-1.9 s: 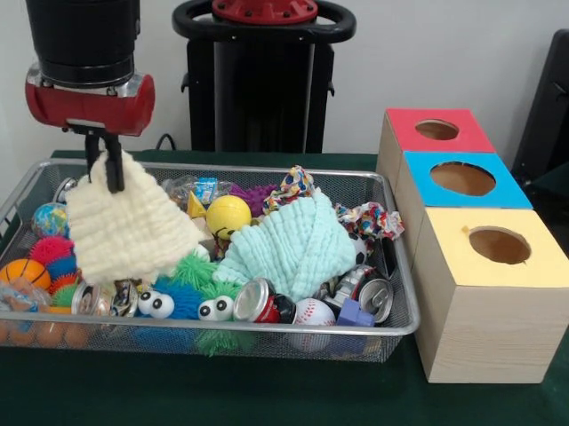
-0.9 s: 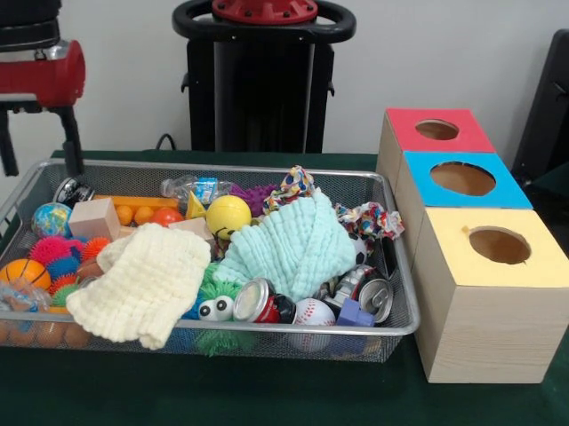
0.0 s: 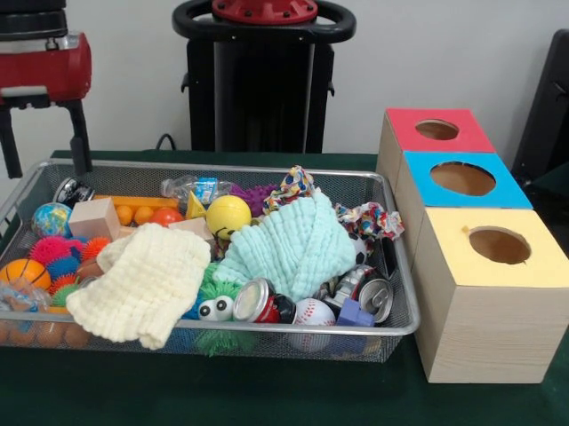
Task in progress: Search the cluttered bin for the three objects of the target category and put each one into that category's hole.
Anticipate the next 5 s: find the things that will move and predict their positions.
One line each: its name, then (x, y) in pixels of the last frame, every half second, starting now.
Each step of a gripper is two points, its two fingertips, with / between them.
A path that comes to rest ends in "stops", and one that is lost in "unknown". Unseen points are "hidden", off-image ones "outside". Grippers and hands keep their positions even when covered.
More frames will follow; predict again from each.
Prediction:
gripper: (69, 175)/(19, 179) (140, 152)/(96, 155) (206, 150)/(168, 152) (212, 175)/(177, 173) (223, 202)/(192, 199) (231, 203)/(200, 199) (248, 201)/(218, 197) (272, 202)/(242, 197) (268, 205)/(238, 200) (254, 204)/(225, 198) (236, 207)/(208, 202)

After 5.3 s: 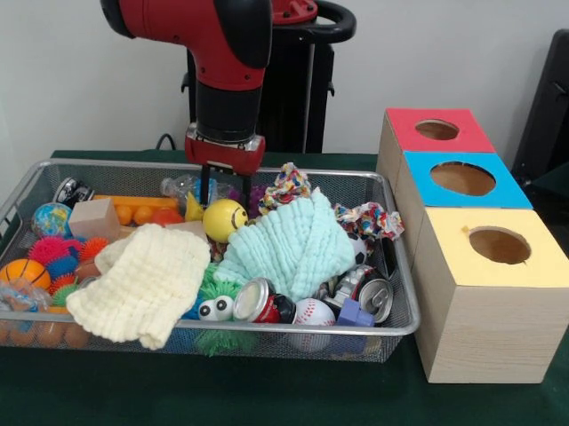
gripper: (235, 210)/(207, 204) (235, 212)/(207, 207) (218, 212)/(218, 212) (217, 212)/(217, 212) (235, 208)/(209, 203) (237, 206)/(209, 201) (258, 197)/(229, 192) (276, 175)/(246, 170) (253, 205)/(221, 199) (250, 242)/(217, 237) (282, 255)/(248, 251)

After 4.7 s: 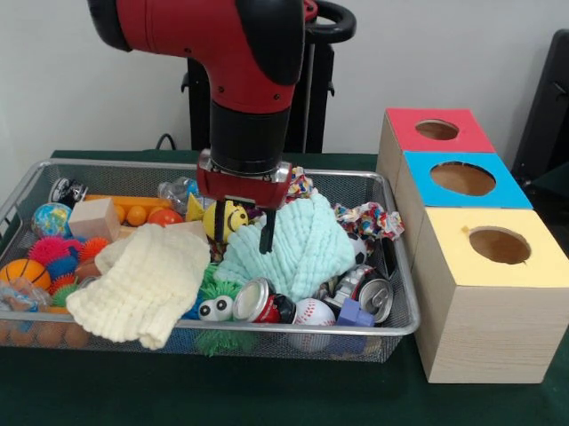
light blue cloth: (290, 248) (291, 249) (293, 255) (294, 260) (293, 263) (293, 260) (287, 256) (265, 234) (220, 187) (196, 153) (176, 152)
gripper: (256, 250)/(223, 245) (296, 256)/(262, 253) (310, 270)/(277, 268) (309, 290)/(276, 287) (305, 303)/(273, 300) (284, 309)/(275, 308) (272, 304)/(272, 304) (238, 259)/(238, 259) (218, 188)/(218, 188) (177, 154)/(177, 154) (154, 155)/(154, 155)

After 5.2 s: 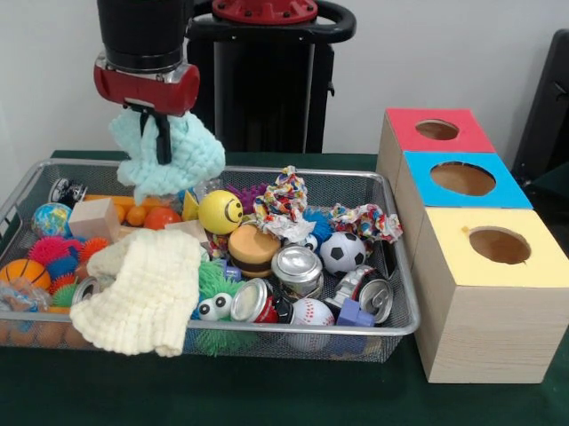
light blue cloth: (168, 154) (164, 173) (169, 203) (170, 209) stops
crushed red and black can: (260, 304) (260, 304) (260, 304) (260, 304) (260, 304) (260, 304) (260, 304) (260, 306) (247, 311) (259, 313) (260, 312)
gripper: (151, 160)/(151, 160) (156, 176)/(147, 174) (178, 189)/(146, 185) (191, 194)/(159, 191) (238, 175)/(203, 172) (307, 175)/(271, 173) (328, 241)/(293, 239) (289, 287)/(253, 283) (263, 307)/(228, 300) (270, 311)/(236, 304) (269, 308)/(235, 301)

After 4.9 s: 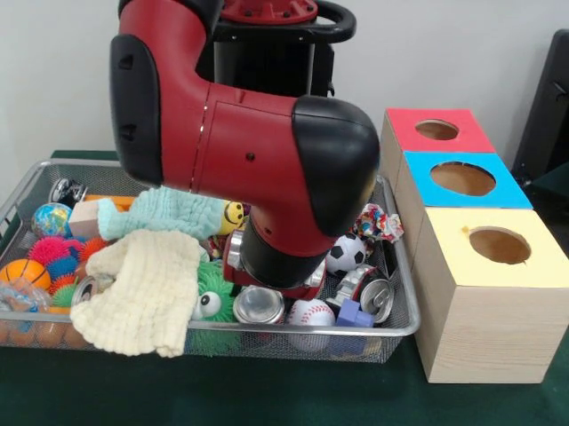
gripper: (269, 308)/(235, 301) (276, 302)/(241, 295) (275, 296)/(239, 288) (277, 289)/(237, 278) (283, 279)/(241, 267) (304, 284)/(262, 274) (329, 343)/(282, 336) (326, 342)/(278, 340) (348, 288)/(304, 287) (412, 254)/(373, 255) (415, 267)/(379, 270)

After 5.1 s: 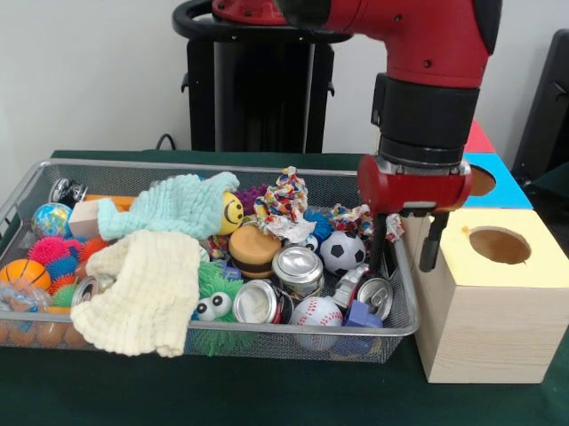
gripper: (414, 269)/(379, 271) (407, 282)/(372, 284) (396, 284)/(362, 286) (391, 289)/(357, 291) (389, 301)/(356, 303) (381, 308)/(348, 311) (377, 314)/(345, 317) (363, 317)/(352, 318) (357, 316)/(357, 316) (357, 295)/(357, 295) (359, 269)/(359, 269)

